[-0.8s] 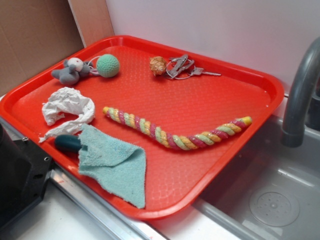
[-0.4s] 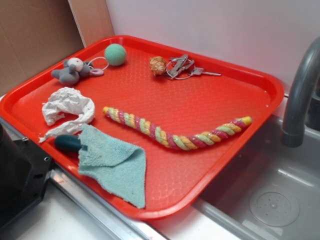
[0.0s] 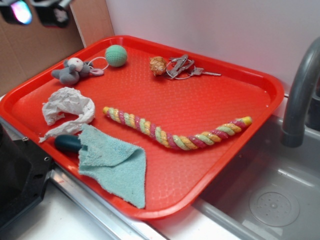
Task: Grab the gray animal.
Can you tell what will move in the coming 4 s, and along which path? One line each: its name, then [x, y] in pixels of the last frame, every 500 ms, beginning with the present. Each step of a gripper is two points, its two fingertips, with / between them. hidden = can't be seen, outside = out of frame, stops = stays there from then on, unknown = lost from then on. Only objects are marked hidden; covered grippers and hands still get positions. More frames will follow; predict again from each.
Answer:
gray plush animal: [74, 71] [74, 71] [74, 71] [74, 71] [74, 71] [73, 73] [78, 62] [86, 32] [86, 4]
robot's right gripper: [21, 23]/[53, 25] [76, 47]/[104, 48] [91, 45]/[112, 49] [62, 30]/[81, 39] [51, 50]/[65, 63] [66, 72]/[77, 84] [80, 70]/[91, 80] [84, 24]/[98, 32] [89, 4]/[103, 11]

